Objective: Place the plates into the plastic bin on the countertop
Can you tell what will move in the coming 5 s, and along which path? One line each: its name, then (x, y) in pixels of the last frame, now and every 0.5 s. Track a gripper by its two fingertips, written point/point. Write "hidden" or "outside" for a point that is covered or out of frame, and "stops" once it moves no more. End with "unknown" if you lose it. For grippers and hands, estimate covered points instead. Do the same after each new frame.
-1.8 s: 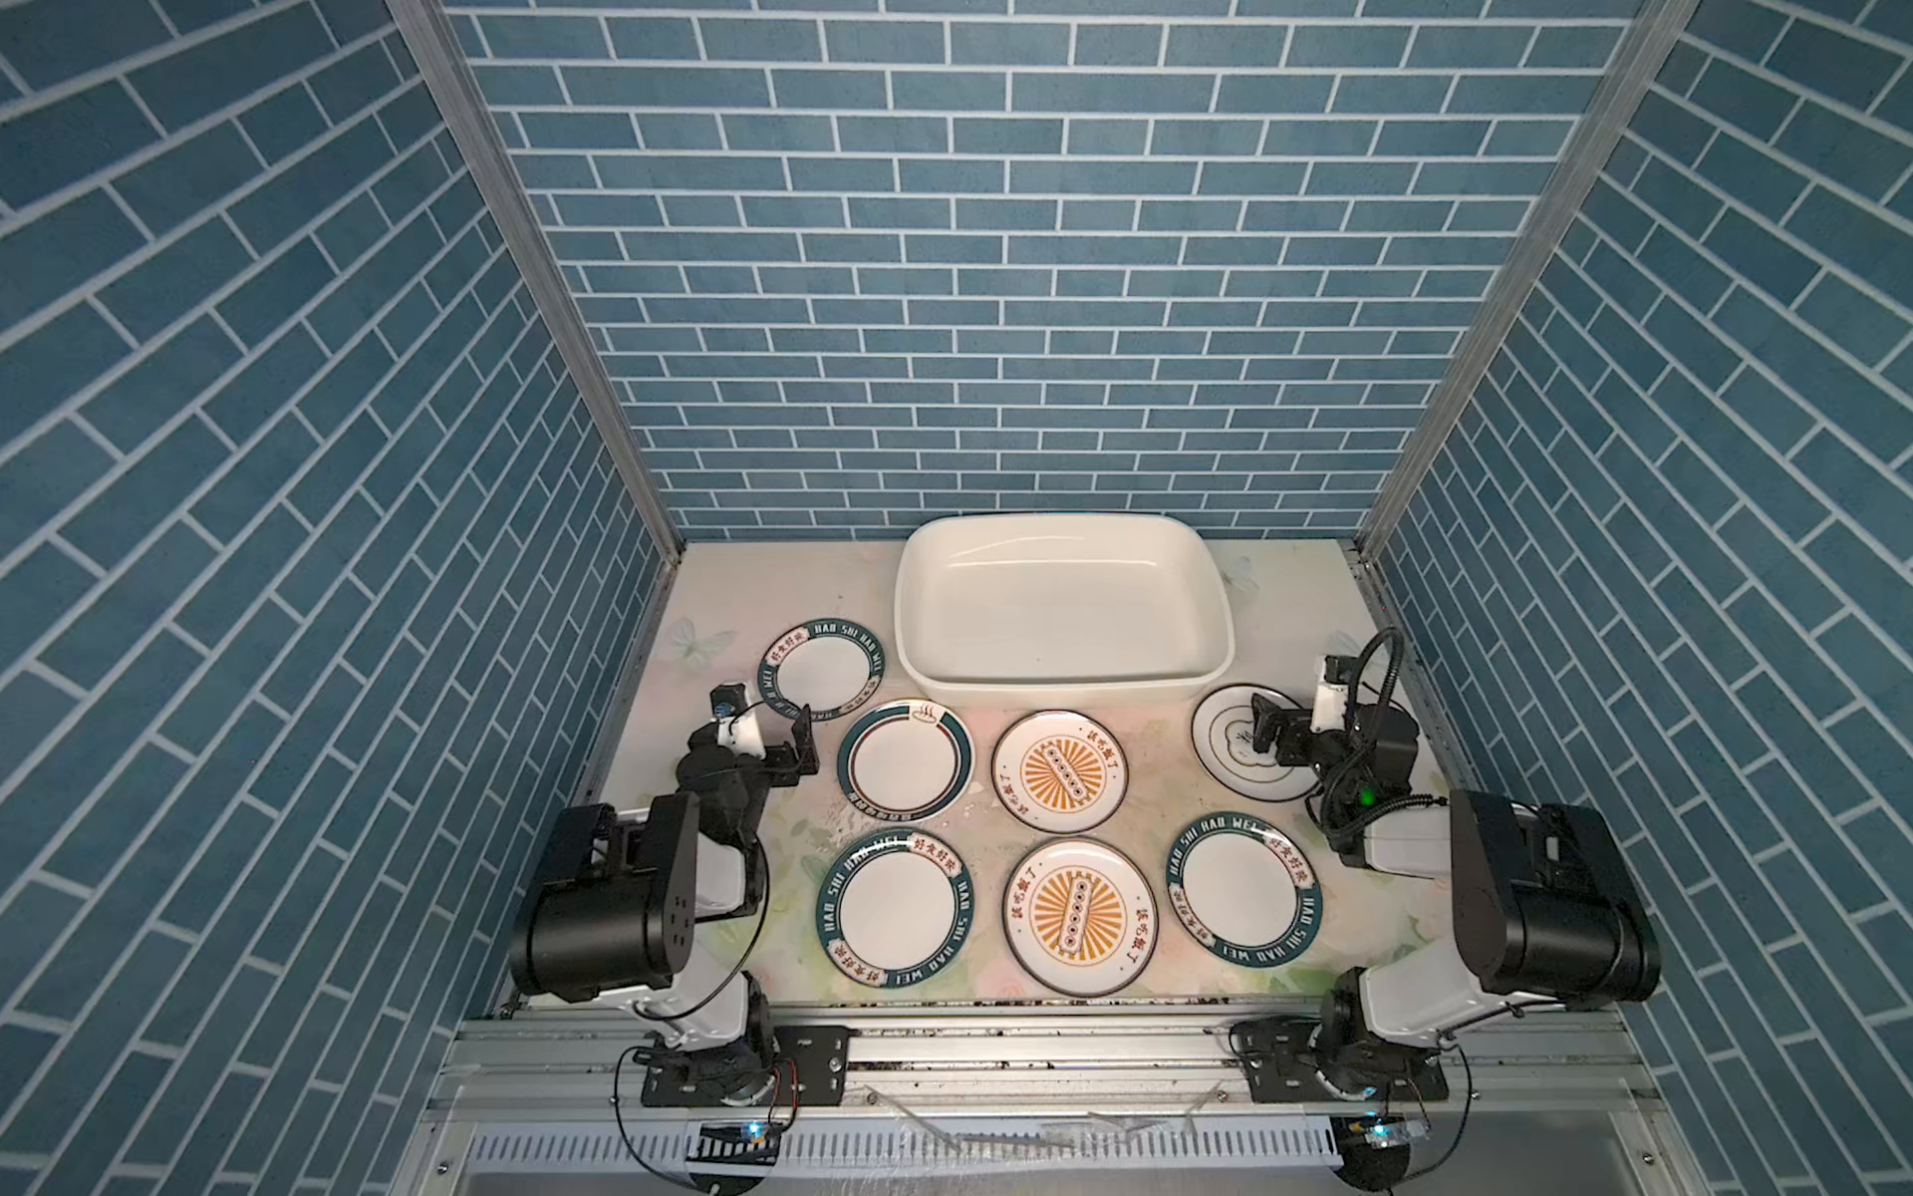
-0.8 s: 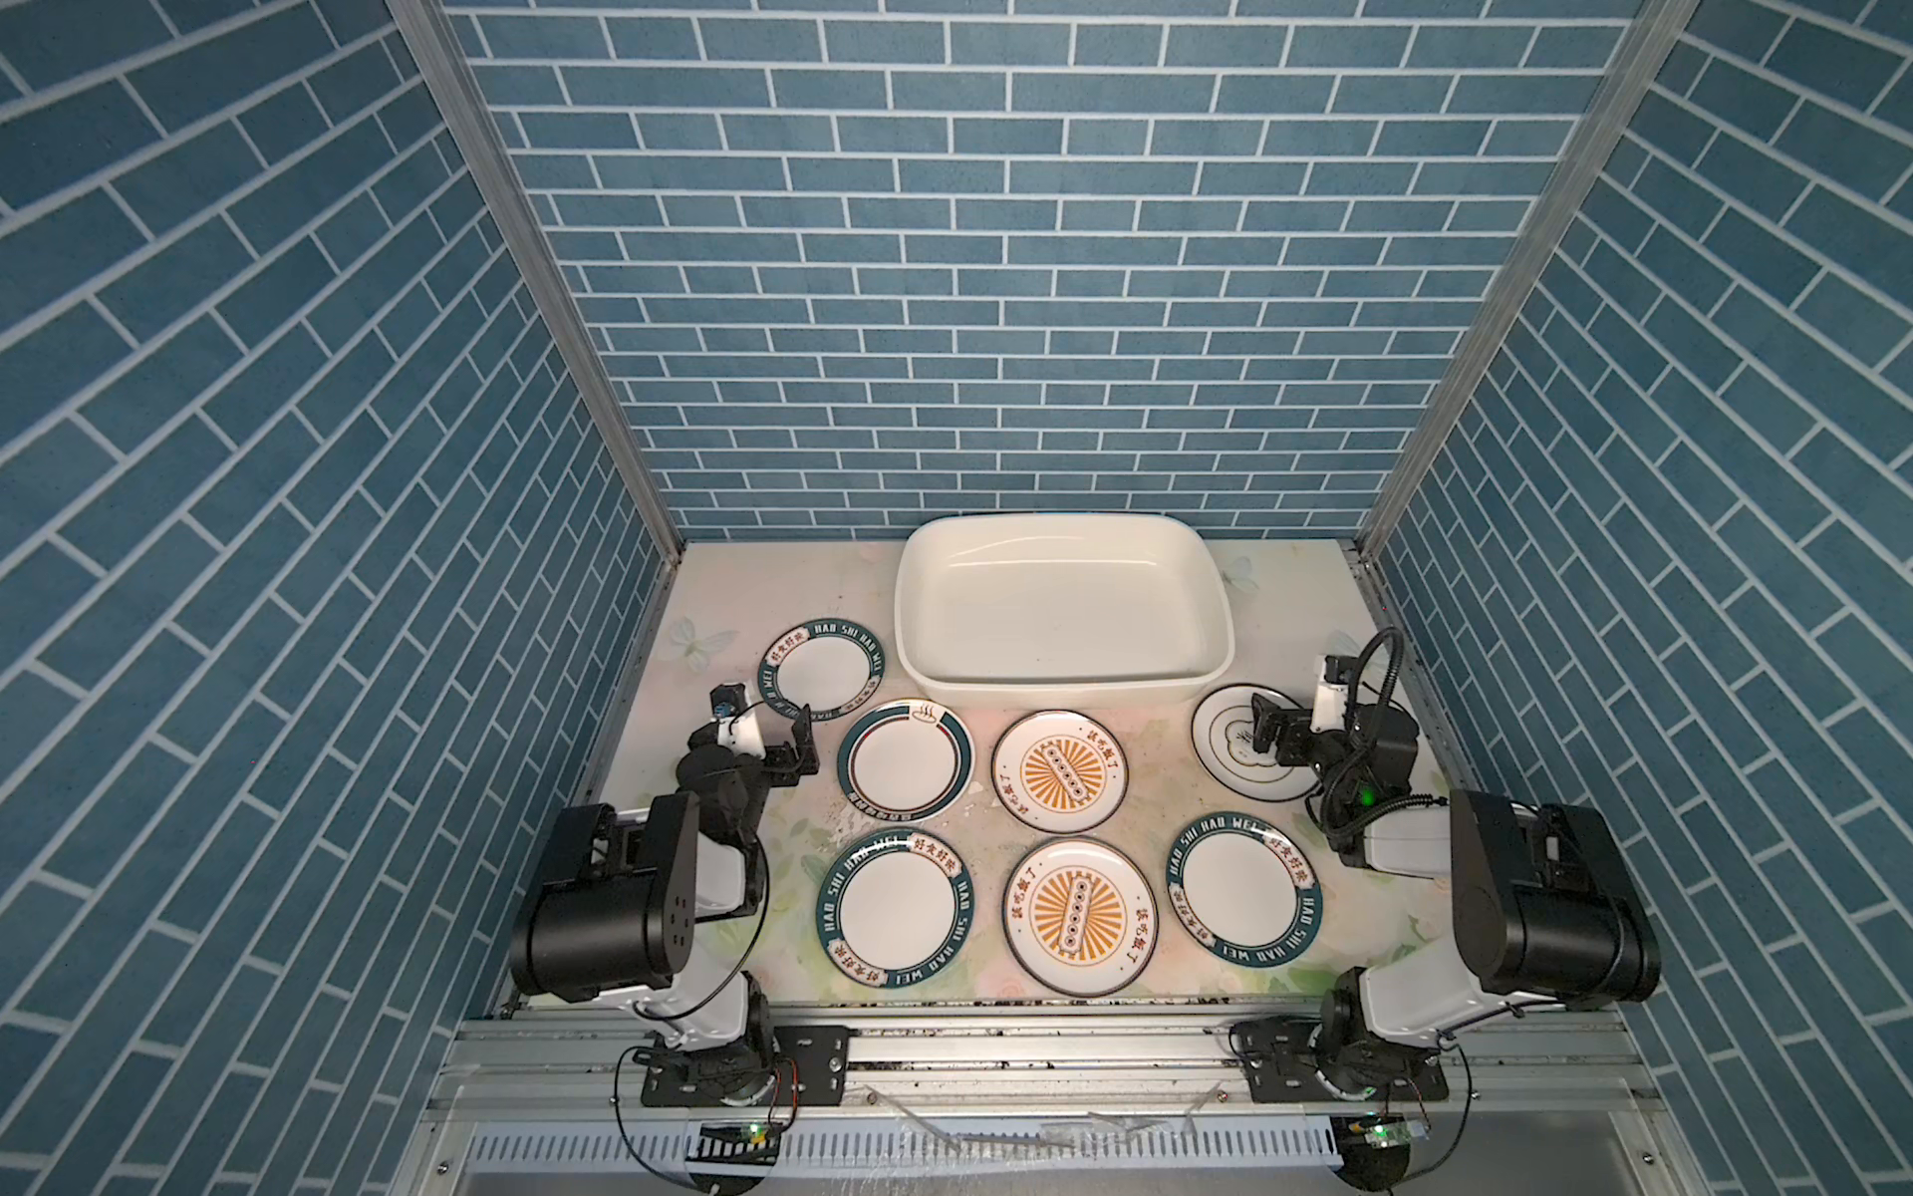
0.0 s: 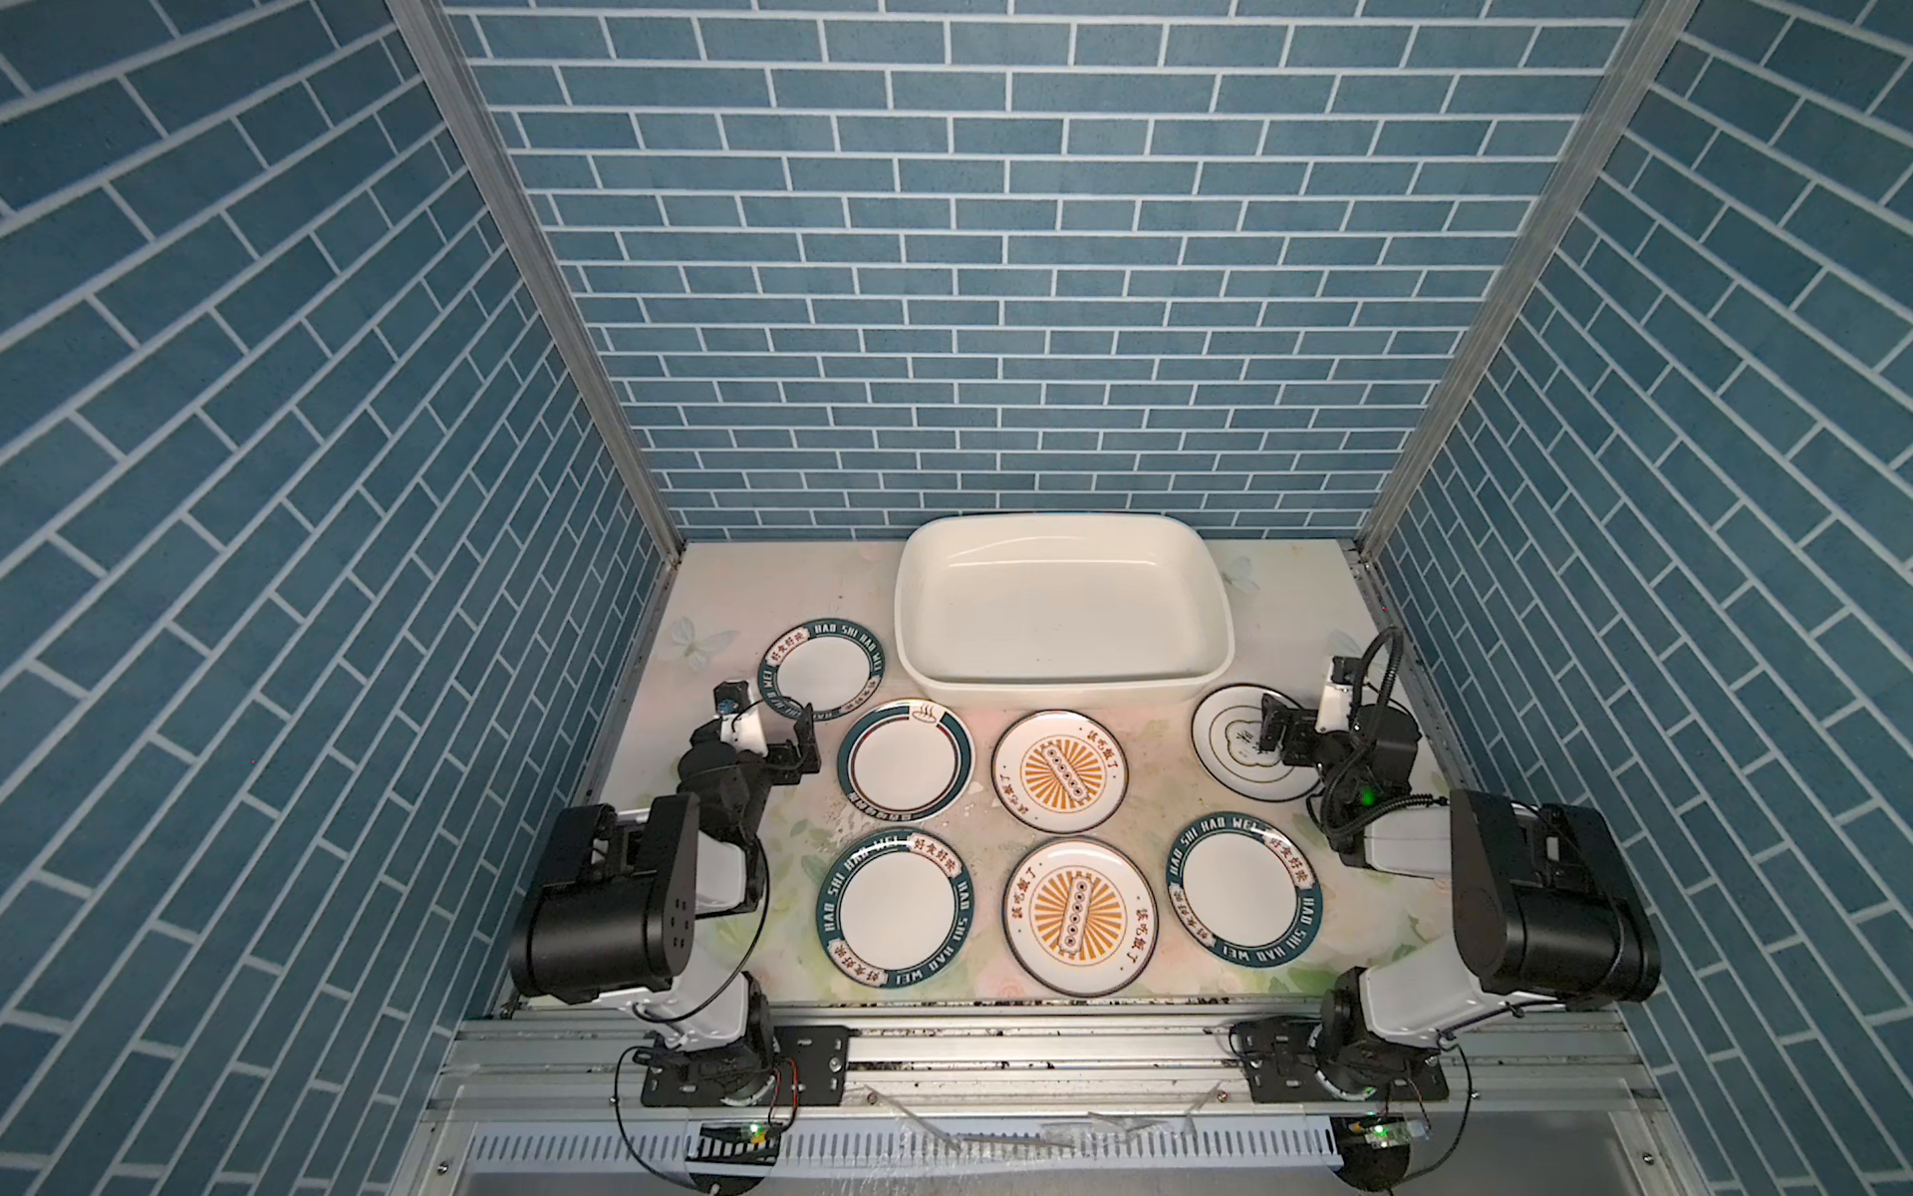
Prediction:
left gripper: (753, 706)/(807, 706) (762, 655)/(804, 664) (789, 669)/(810, 688) (832, 669)/(842, 693) (873, 667)/(882, 686) stops
right gripper: (1264, 700)/(1261, 745) (1321, 691)/(1300, 736) (1344, 695)/(1319, 740) (1332, 721)/(1305, 764) (1317, 747)/(1288, 786) (1300, 768)/(1303, 811) (1288, 762)/(1311, 810) (1292, 750)/(1309, 791) (1297, 759)/(1307, 781) (1300, 771)/(1306, 780) (1308, 778)/(1314, 787)

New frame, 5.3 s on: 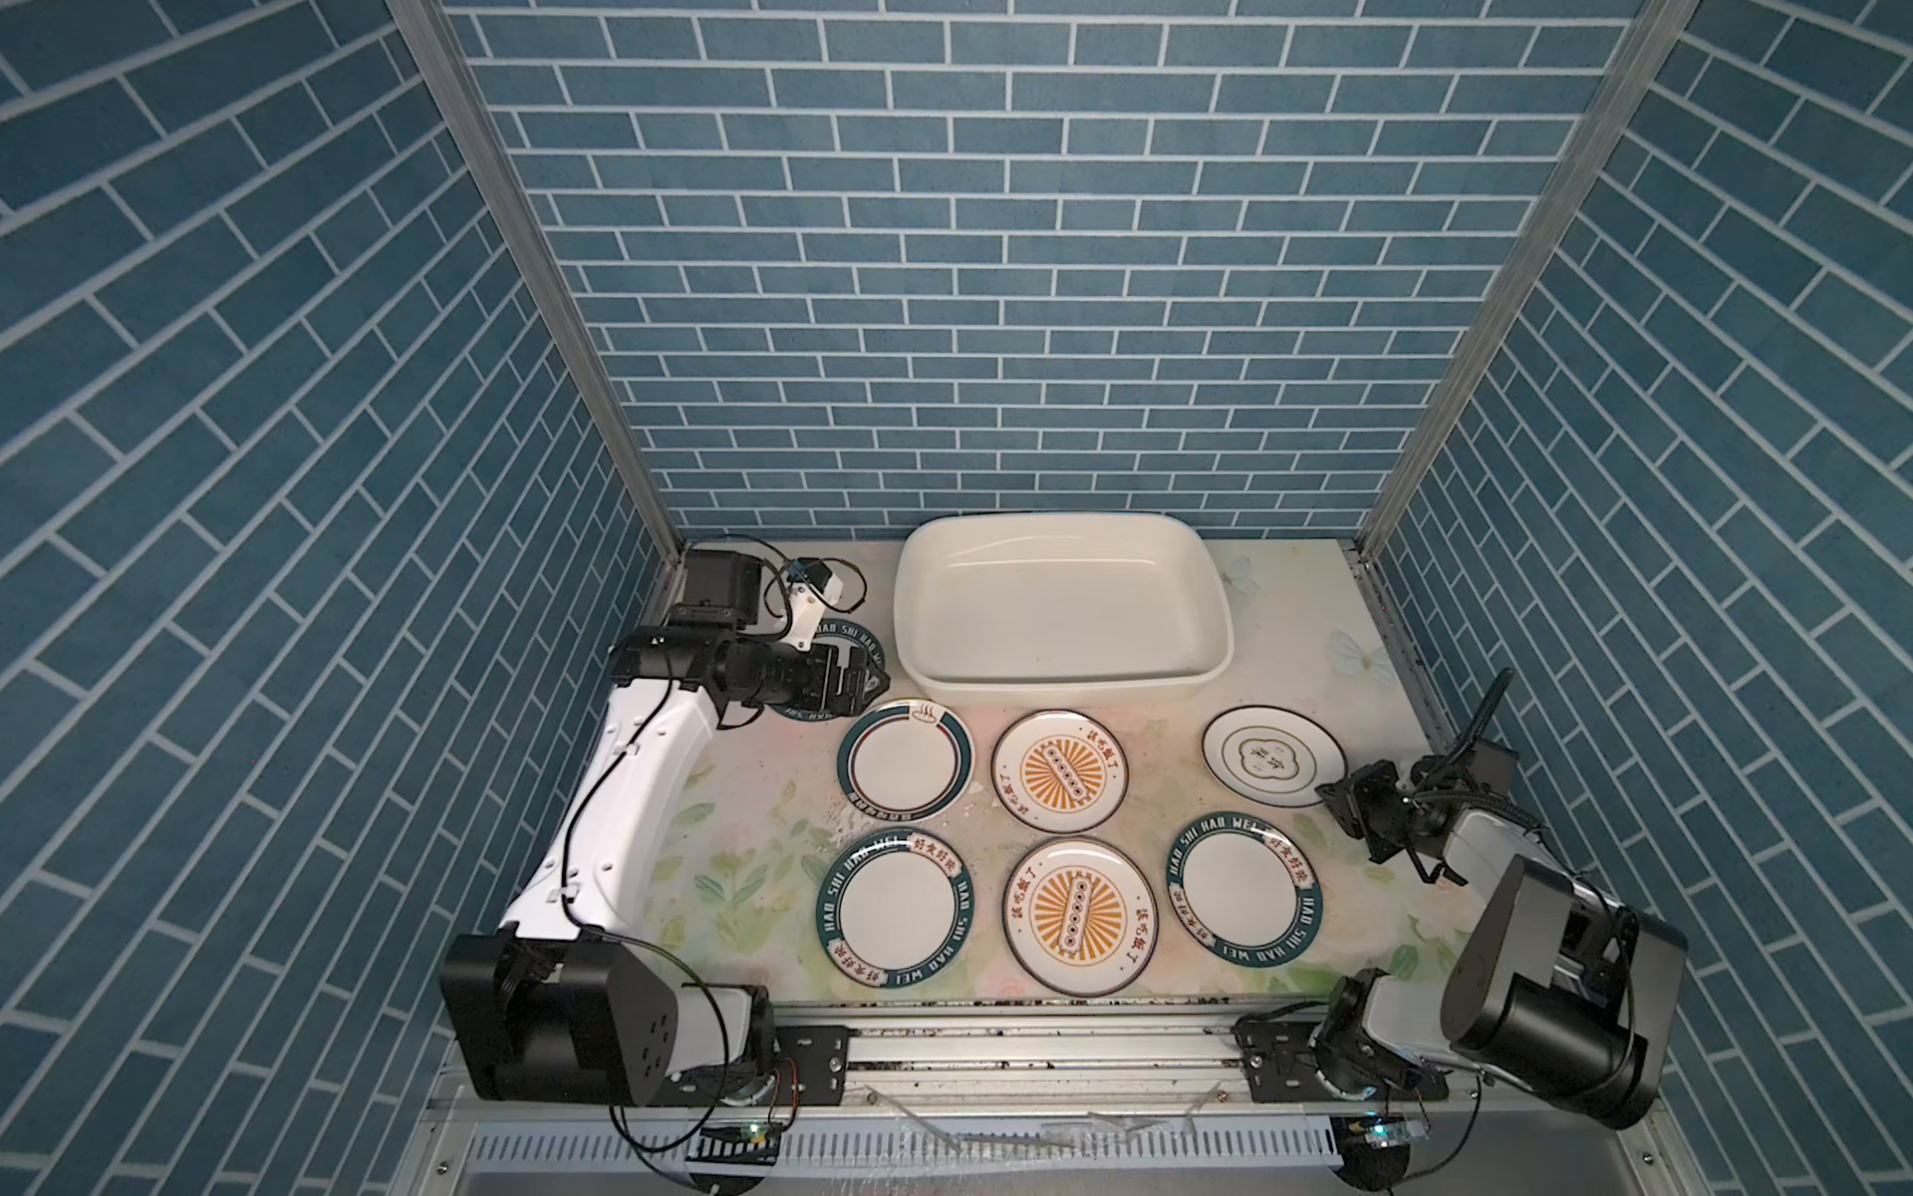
white plate with thin dark rings: (1273, 753) (1302, 718) (1302, 673) (1254, 619) (1173, 565) (1094, 577) (1004, 588) (992, 595) stops
right gripper: (1318, 786)/(1324, 795) (1349, 752)/(1354, 761) (1352, 705)/(1357, 714) (1306, 644)/(1310, 653) (1219, 580)/(1225, 589) (1136, 582)/(1142, 591) (1049, 588)/(1055, 597) (1047, 580)/(1049, 594) (1059, 569)/(1055, 590) (1077, 547)/(1067, 574) (1198, 615)/(1183, 643)

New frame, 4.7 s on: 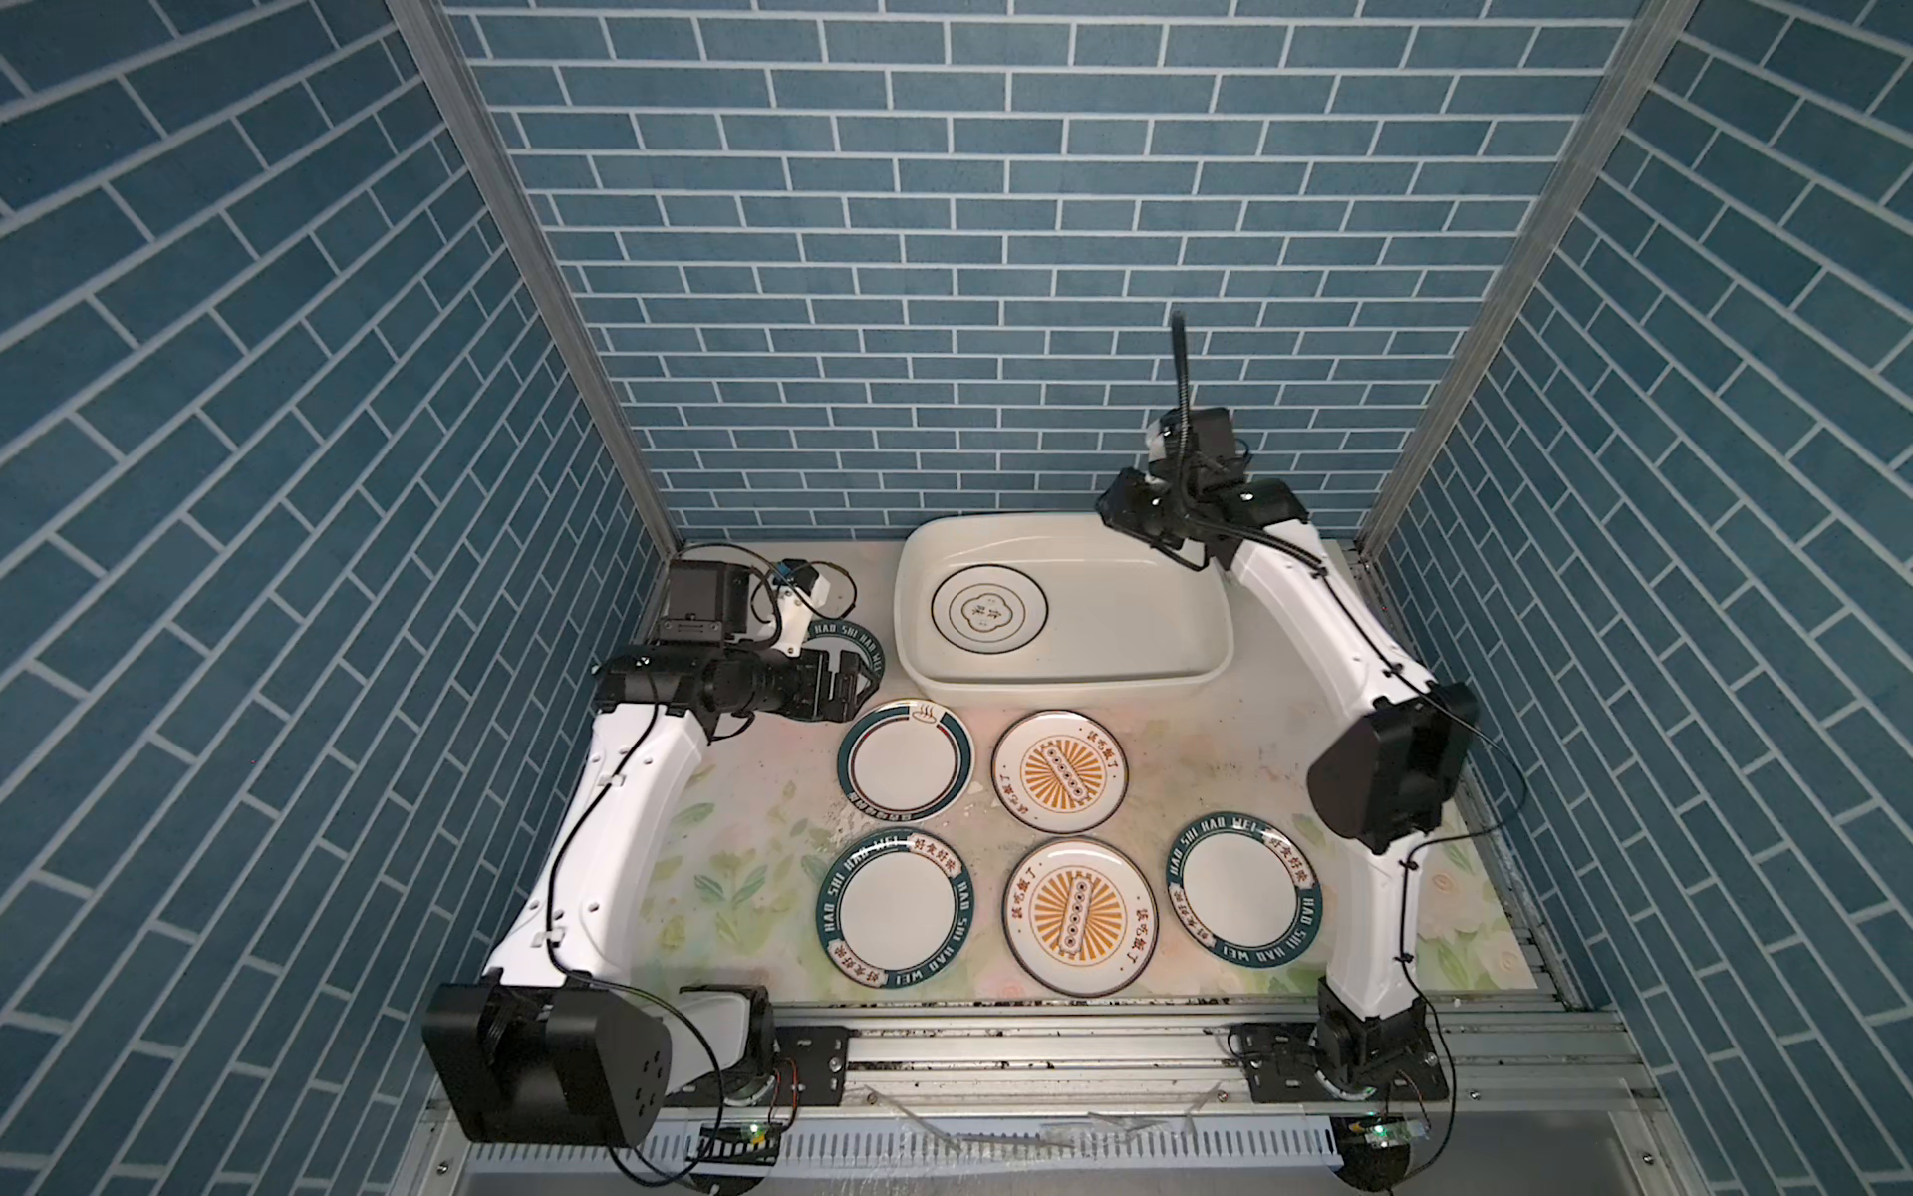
plate with lettered green rim: (1243, 888) (1243, 888) (1243, 888) (1243, 888) (1242, 887) (1232, 876) (1212, 852) (1192, 829) stops
left gripper: (870, 673)/(876, 688) (878, 675)/(884, 690) (883, 673)/(889, 687) (886, 671)/(892, 686) (907, 692)/(912, 709) (932, 720)/(935, 737) (940, 732)/(940, 750) (947, 744)/(945, 762) stops
right gripper: (1112, 484)/(1097, 511) (1240, 680)/(1225, 709) (1308, 821)/(1306, 854) (1306, 877)/(1315, 913) (1290, 887)/(1301, 921) (1278, 877)/(1289, 909) (1268, 857)/(1276, 885) (1258, 836)/(1262, 862) stops

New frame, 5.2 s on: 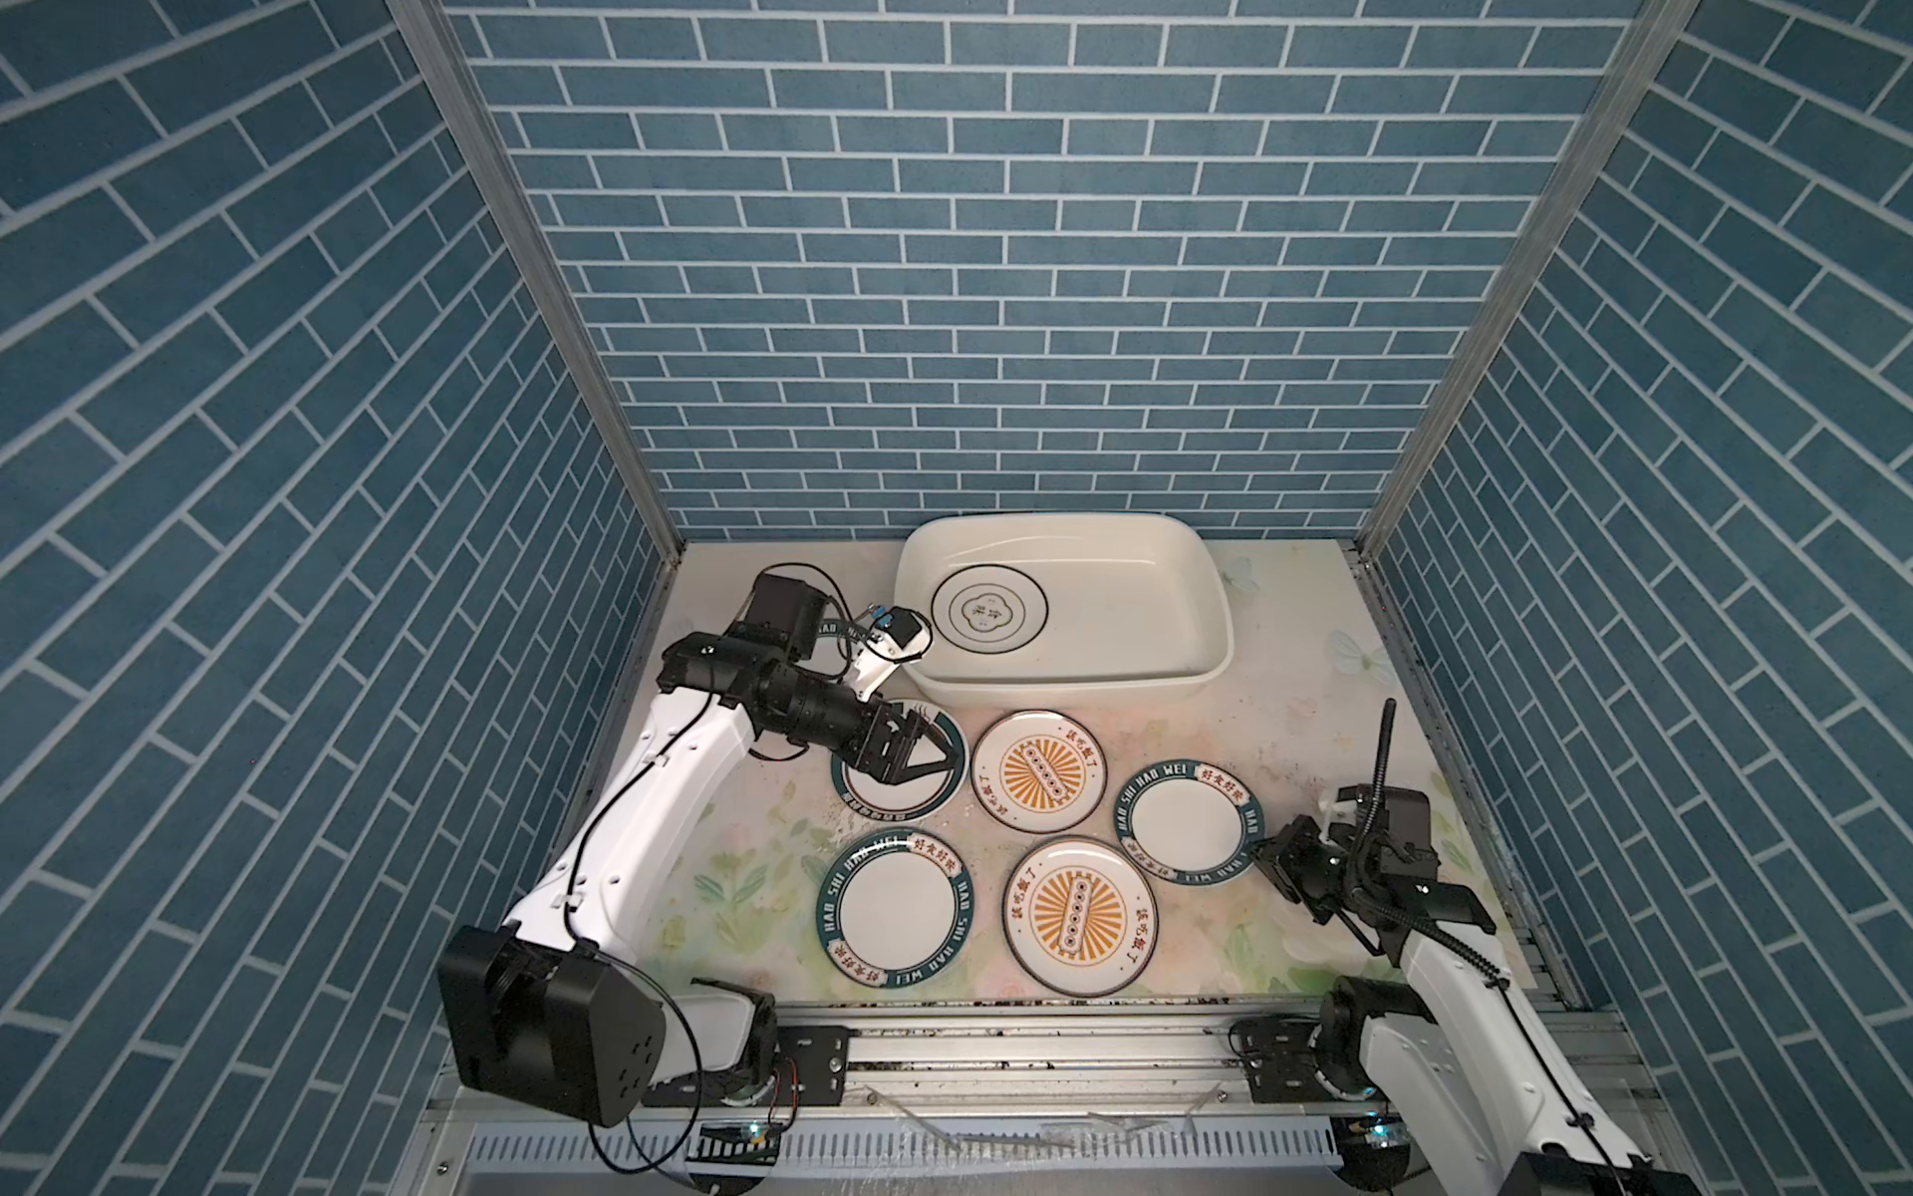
plate with lettered green rim: (1190, 822) (1196, 819) (1199, 819) (1194, 784) (1190, 731) (1182, 659) (1165, 617) (1145, 608) (1121, 605) stops
left gripper: (951, 750)/(945, 768) (951, 750)/(945, 768) (951, 750)/(945, 768) (951, 746)/(945, 764) (951, 745)/(945, 763) (949, 740)/(945, 758) (948, 725)/(946, 743) stops
right gripper: (1252, 846)/(1255, 858) (1261, 840)/(1264, 852) (1267, 831)/(1270, 843) (1265, 797)/(1268, 808) (1262, 746)/(1265, 755) (1247, 668)/(1250, 677) (1224, 620)/(1227, 628) (1201, 611)/(1204, 620) (1175, 604)/(1178, 613) stops

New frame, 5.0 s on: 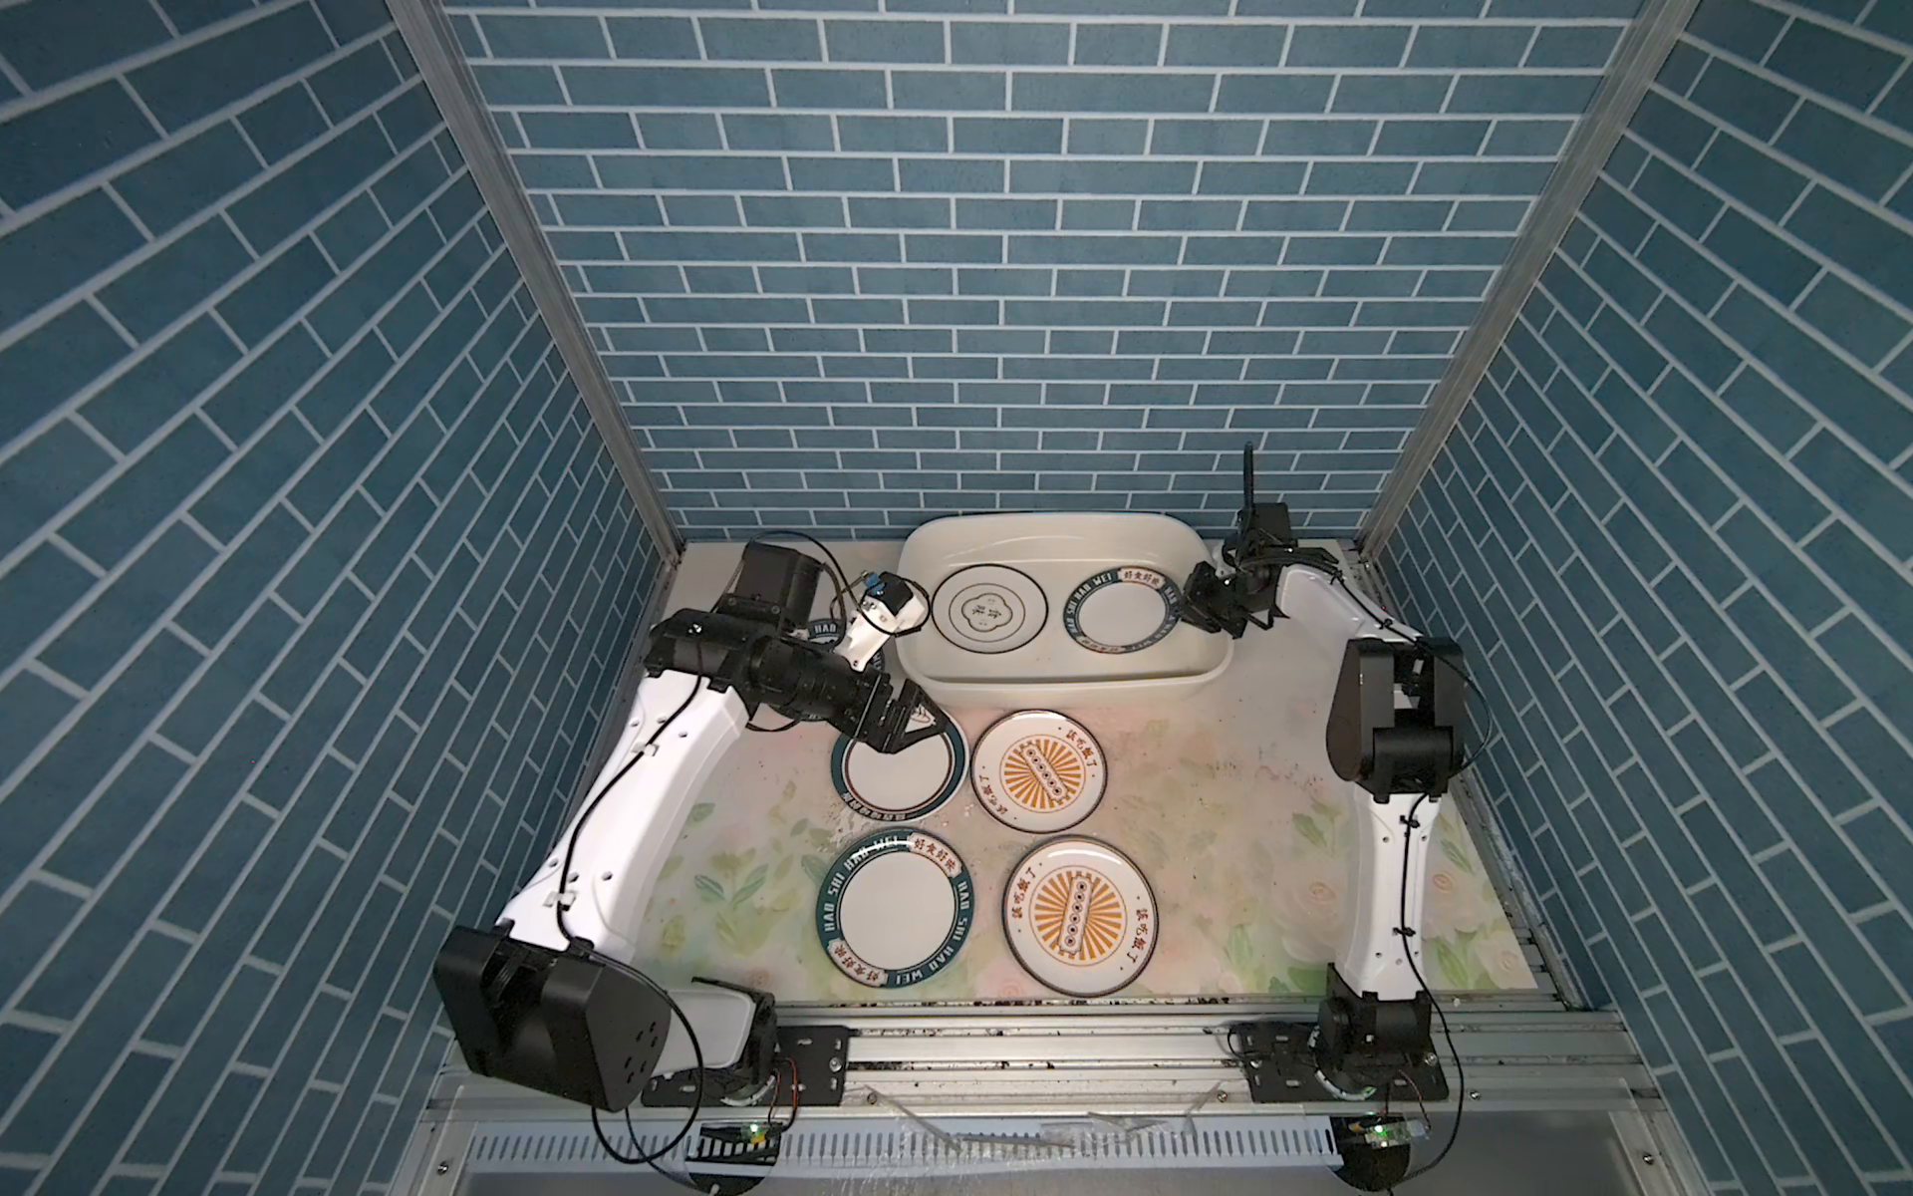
orange sunburst plate: (1079, 915) (1079, 915) (1079, 915) (1079, 915) (1079, 915) (1079, 915) (1079, 915) (1081, 902) (1106, 882) (1146, 863) (1156, 858)
right gripper: (1178, 601)/(1178, 616) (1183, 589)/(1178, 612) (1218, 576)/(1214, 591) (1207, 744)/(1201, 761) (1177, 848)/(1171, 870) (1155, 901)/(1149, 923) (1142, 903)/(1140, 917) (1143, 896)/(1143, 906) (1168, 881)/(1169, 890) (1206, 872)/(1209, 885) (1219, 867)/(1222, 882)

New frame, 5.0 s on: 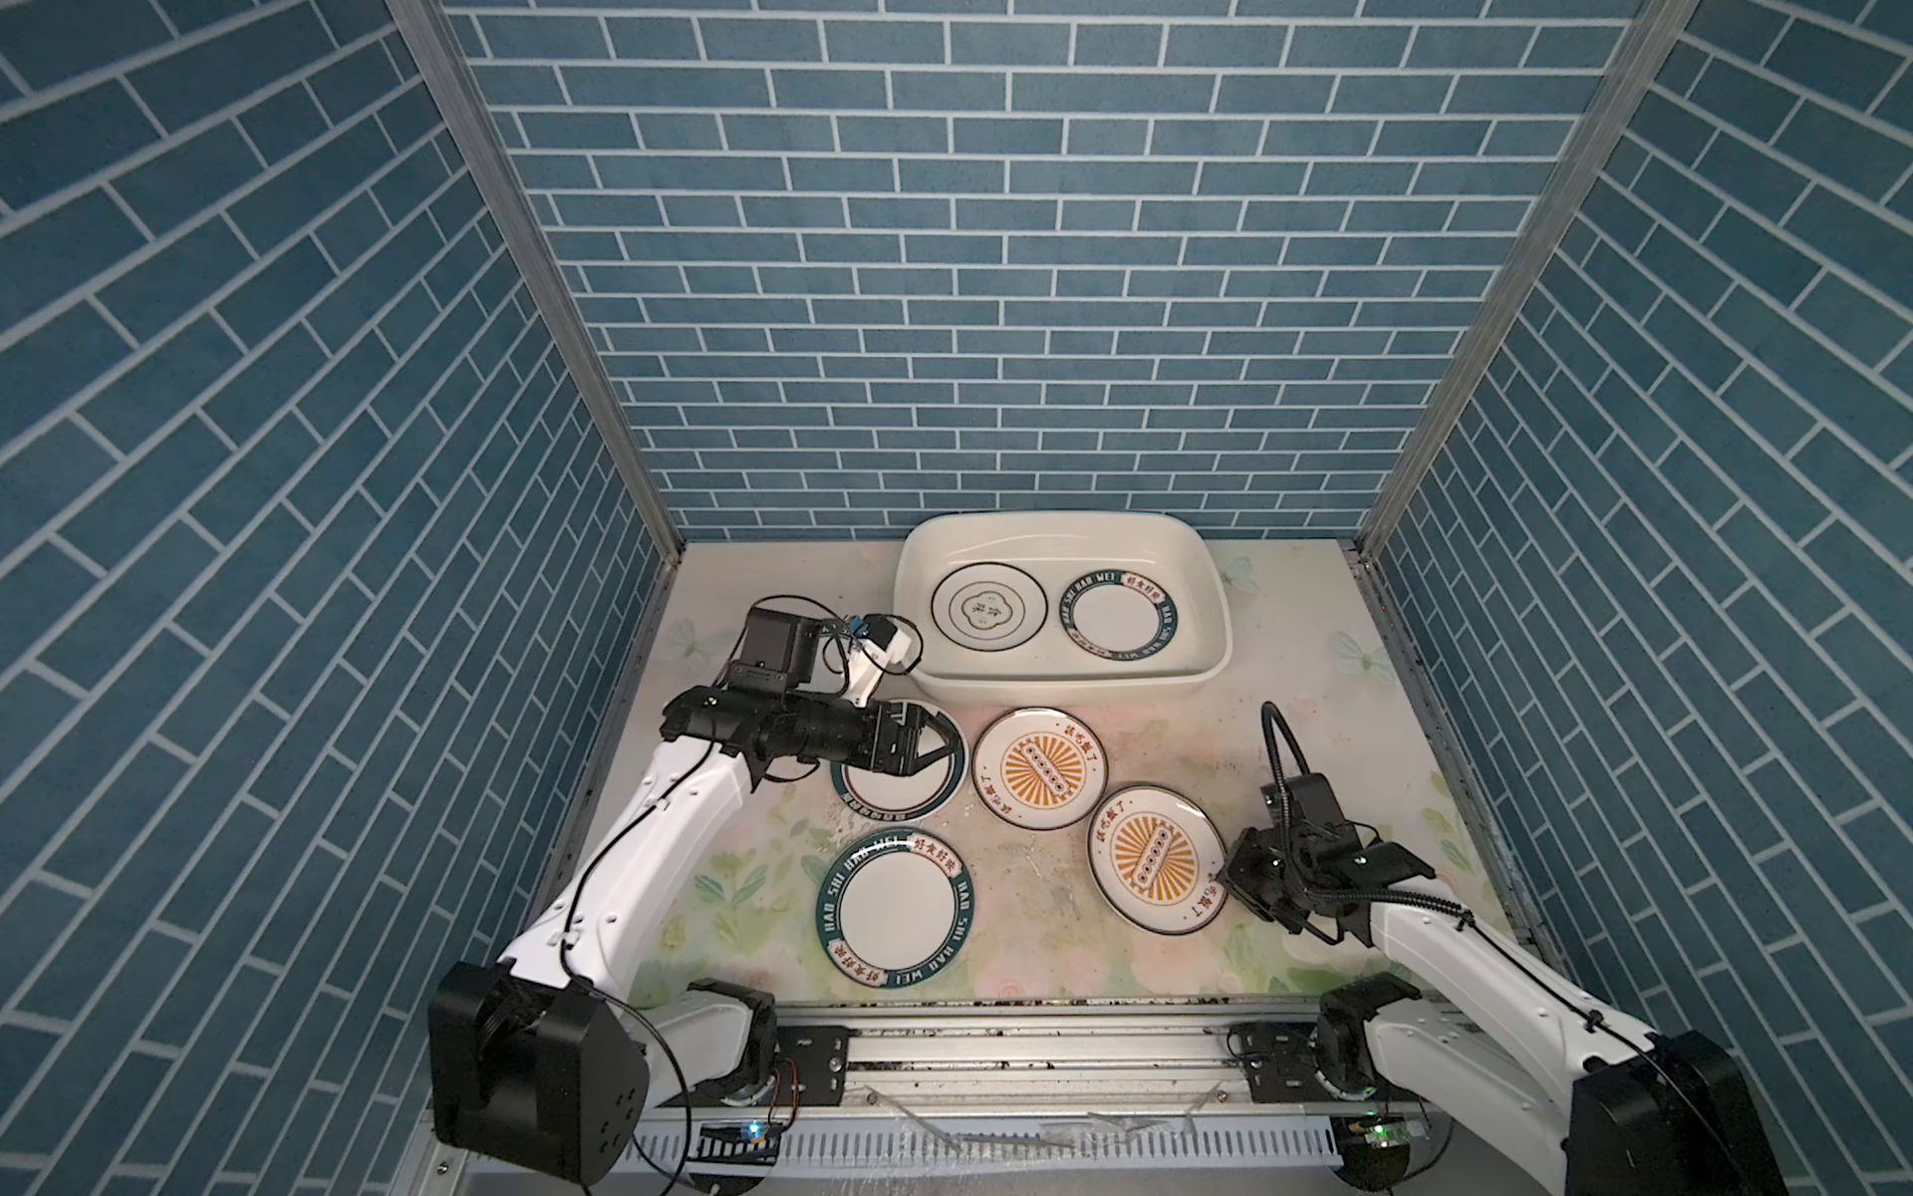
orange sunburst plate: (1157, 858) (1157, 852) (1151, 846) (1153, 850) (1157, 856) (1161, 852) (1162, 842) (1144, 781) (1133, 687) (1138, 601) (1129, 596)
left gripper: (956, 736)/(953, 753) (956, 736)/(953, 753) (956, 739)/(953, 756) (959, 741)/(956, 759) (960, 742)/(956, 759) (959, 741)/(955, 758) (957, 739)/(954, 757) (951, 733)/(948, 751) (944, 726)/(941, 743) (935, 717)/(932, 732) (931, 710)/(928, 722)
right gripper: (1220, 867)/(1223, 882) (1214, 873)/(1216, 885) (1202, 873)/(1205, 885) (1208, 877)/(1211, 889) (1216, 879)/(1219, 891) (1223, 870)/(1226, 882) (1228, 855)/(1231, 867) (1210, 788)/(1213, 797) (1196, 691)/(1199, 700) (1195, 606)/(1198, 615) (1178, 597)/(1181, 606)

